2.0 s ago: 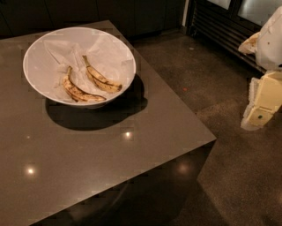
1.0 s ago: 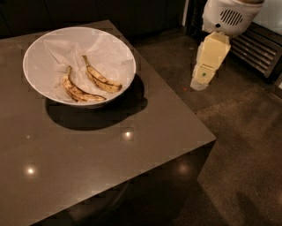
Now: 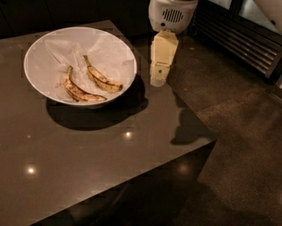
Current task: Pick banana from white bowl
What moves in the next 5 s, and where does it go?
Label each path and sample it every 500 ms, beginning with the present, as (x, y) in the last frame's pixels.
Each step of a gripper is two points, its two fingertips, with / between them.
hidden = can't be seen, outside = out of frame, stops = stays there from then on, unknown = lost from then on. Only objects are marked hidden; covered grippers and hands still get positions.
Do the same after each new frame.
robot gripper with yellow fingers: (157, 84)/(162, 27) (148, 81)/(154, 26) (129, 76)/(133, 25) (122, 80)/(128, 29) (115, 82)/(123, 32) (110, 81)/(117, 35) (107, 79)/(113, 37) (106, 75)/(112, 37) (104, 73)/(110, 38) (99, 76)/(104, 41) (95, 79)/(99, 46)

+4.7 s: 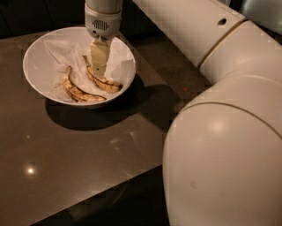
robot gripper with yellow fingers: (98, 76)/(103, 43) (94, 79)/(98, 47) (93, 82)/(97, 51) (91, 85)/(97, 54) (91, 87)/(97, 57) (90, 89)/(97, 60) (91, 90)/(98, 61) (94, 90)/(101, 61) (95, 90)/(103, 62) (94, 92)/(102, 64) (94, 93)/(101, 65)

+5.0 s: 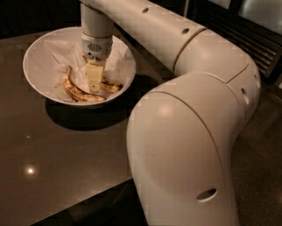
spotted yellow banana: (102, 79) (99, 81) (95, 83) stops
robot gripper with yellow fingers: (94, 93)/(101, 65) (95, 89)/(100, 70) (99, 80)/(101, 74) (104, 78)/(105, 74) (106, 77)/(107, 74) (105, 79)/(107, 72) (104, 86)/(108, 67) (100, 95)/(109, 53) (96, 95)/(107, 55) (94, 95)/(105, 57) (93, 93)/(104, 61)

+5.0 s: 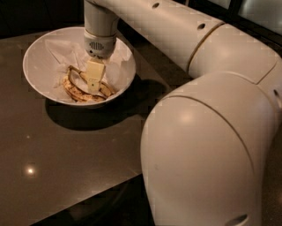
spotted yellow banana: (95, 83) (95, 83) (95, 83) (95, 82) (94, 83) (94, 82) (93, 82) (93, 78) (94, 73) (86, 68) (82, 68)
robot gripper with yellow fingers: (93, 93)/(104, 61) (95, 92)/(105, 64) (96, 91)/(107, 66) (95, 91)/(105, 70) (94, 92)/(103, 76) (95, 91)/(101, 79) (95, 90)/(99, 81) (94, 87)/(98, 77) (94, 81)/(98, 72) (87, 77)/(91, 67) (83, 77)/(87, 66)

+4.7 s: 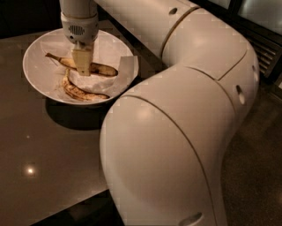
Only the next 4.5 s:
spotted yellow banana: (84, 66) (82, 69) (79, 71) (79, 77) (80, 82) (78, 87) (76, 99) (75, 101) (78, 113) (82, 124)
robot gripper with yellow fingers: (84, 75)/(88, 65) (82, 78)/(86, 67) (80, 80)/(84, 70) (79, 87)/(84, 75) (80, 92)/(84, 80) (78, 97)/(83, 85) (76, 111)/(82, 98) (75, 113)/(80, 100) (77, 125)/(83, 111) (79, 137)/(85, 121)

